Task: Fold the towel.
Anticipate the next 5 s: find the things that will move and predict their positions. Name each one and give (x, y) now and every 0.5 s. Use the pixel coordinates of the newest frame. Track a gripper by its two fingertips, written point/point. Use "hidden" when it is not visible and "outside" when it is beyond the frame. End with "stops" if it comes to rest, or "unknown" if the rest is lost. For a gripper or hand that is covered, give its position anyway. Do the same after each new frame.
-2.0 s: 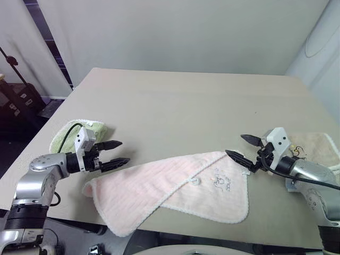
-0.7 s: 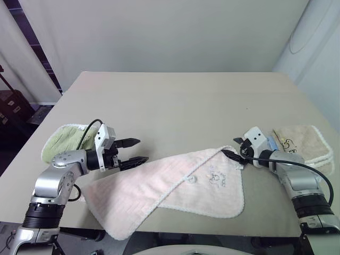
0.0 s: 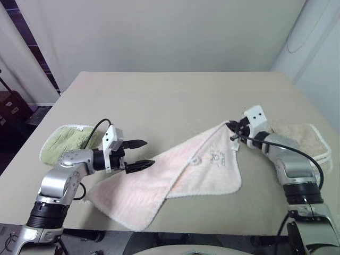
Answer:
pink towel: (168, 178) (181, 162) (192, 149) (201, 141) (203, 121) (198, 113) (198, 113) (198, 113) (200, 113) stops
left gripper: (148, 143)/(155, 161) (162, 151)/(169, 172) (175, 158)/(178, 181) (185, 174)/(184, 201) (190, 165)/(192, 191) (182, 160)/(188, 181) (189, 155)/(193, 176) (197, 150)/(200, 171) (201, 155)/(206, 176) (200, 157)/(204, 172) (193, 157)/(195, 162)
right gripper: (228, 122)/(226, 124) (229, 100)/(227, 103) (239, 94)/(237, 96) (249, 94)/(246, 96) (245, 56)/(243, 58) (238, 36)/(236, 38) (235, 40)/(233, 42) (233, 45)/(231, 47) (234, 48)/(232, 50) (236, 51)/(234, 53) (239, 51)/(237, 53)

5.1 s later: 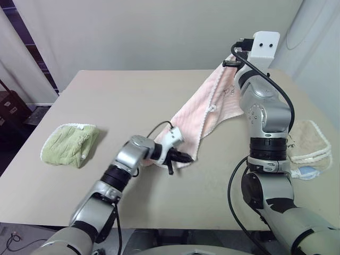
pink towel: (201, 112) (188, 112) (185, 97) (192, 114) (183, 148) (181, 159) (181, 156) (180, 152) stops
left gripper: (191, 157)/(193, 160) (140, 90)/(140, 92) (121, 69)/(121, 72) (119, 99)/(120, 101) (103, 145)/(103, 147) (100, 155)/(100, 157) (111, 137)/(111, 138) (123, 132)/(123, 135) (123, 130)/(125, 133) (121, 124)/(131, 132) (132, 114)/(139, 124)
right gripper: (240, 51)/(237, 53) (252, 57)/(250, 60) (256, 68)/(254, 70) (266, 103)/(264, 105) (262, 154)/(260, 156) (261, 173)/(259, 175) (249, 150)/(247, 152) (237, 136)/(235, 138) (235, 132)/(231, 133) (234, 130)/(228, 134) (231, 134)/(233, 140)

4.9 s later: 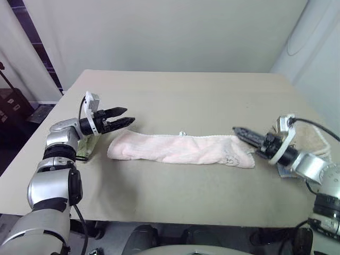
pink towel: (181, 149) (182, 149) (186, 148) (190, 148) (194, 148) (199, 147) (187, 148) (172, 149) stops
left gripper: (127, 109)/(135, 118) (148, 134)/(152, 147) (148, 135)/(152, 148) (145, 134)/(150, 146) (142, 131)/(147, 142) (139, 128)/(144, 138) (137, 121)/(143, 131) (140, 121)/(146, 132) (146, 123)/(152, 134) (164, 118)/(169, 129) (190, 134)/(193, 139)
right gripper: (233, 127)/(235, 134) (223, 158)/(225, 166) (244, 150)/(248, 165) (256, 148)/(259, 160) (262, 146)/(265, 155) (268, 143)/(270, 149) (235, 134)/(237, 137) (186, 148)/(188, 150) (183, 146)/(188, 146) (192, 129)/(201, 126) (198, 134)/(201, 134)

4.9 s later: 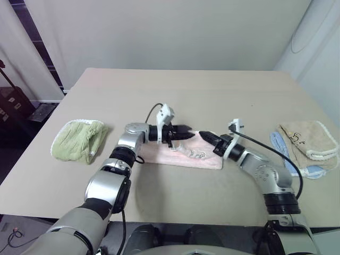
pink towel: (172, 150) (172, 150) (171, 150) (171, 150) (172, 149) (173, 147) (174, 147) (175, 147) (178, 149) (188, 147) (199, 149)
left gripper: (192, 129)/(195, 134) (181, 155)/(182, 157) (176, 140)/(177, 143) (137, 133)/(139, 138) (126, 151)/(122, 154) (132, 148)/(123, 155) (133, 145)/(126, 152) (131, 145)/(126, 149) (134, 139)/(132, 142) (167, 130)/(165, 132) (208, 144)/(206, 145)
right gripper: (199, 132)/(202, 132) (195, 141)/(197, 142) (197, 131)/(199, 131) (191, 137)/(193, 137) (184, 136)/(186, 137) (187, 134)/(189, 135) (190, 134)/(192, 135) (194, 135)/(196, 136) (201, 136)/(203, 136) (215, 138)/(216, 137) (222, 149)/(225, 148)

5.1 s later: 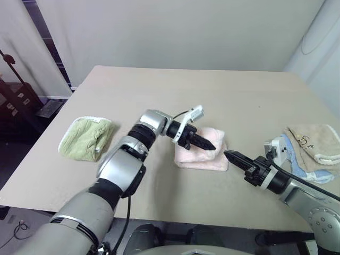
pink towel: (201, 150) (200, 151) (200, 150) (201, 150) (201, 149) (200, 149) (201, 149) (201, 149) (207, 150) (215, 151) (221, 151)
left gripper: (216, 148)/(214, 149) (221, 160)/(219, 160) (200, 119)/(204, 129) (191, 131)/(193, 135) (199, 146)/(199, 148) (184, 133)/(189, 137) (184, 133)/(178, 137) (186, 143)/(175, 150) (195, 147)/(186, 154) (207, 150)/(200, 155) (215, 152)/(211, 156)
right gripper: (224, 152)/(226, 151) (222, 160)/(235, 154) (226, 142)/(236, 135) (210, 130)/(214, 128) (201, 142)/(203, 141) (203, 135)/(210, 132) (211, 135)/(220, 131) (218, 142)/(228, 138) (221, 143)/(232, 141) (225, 144)/(236, 142) (227, 144)/(239, 143)

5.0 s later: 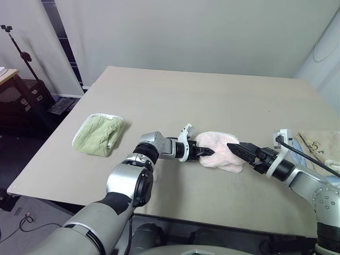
pink towel: (221, 151) (201, 119) (166, 96) (132, 109) (98, 121) (85, 127) (82, 130) (85, 128) (82, 129) (84, 128) (86, 129)
left gripper: (215, 152)/(211, 156) (194, 117)/(191, 120) (161, 94)/(159, 99) (130, 109)/(129, 114) (99, 124)/(99, 129) (87, 128)/(86, 137) (88, 125)/(85, 143) (104, 145)/(101, 158) (154, 121)/(168, 135) (158, 120)/(165, 137) (176, 131)/(179, 151)
right gripper: (227, 144)/(239, 143) (223, 137)/(234, 136) (215, 134)/(225, 134) (203, 139)/(213, 137) (192, 145)/(200, 140) (187, 147)/(196, 141) (187, 148)/(196, 140) (192, 150)/(202, 142) (214, 147)/(225, 135) (231, 151)/(245, 140) (231, 152)/(247, 141)

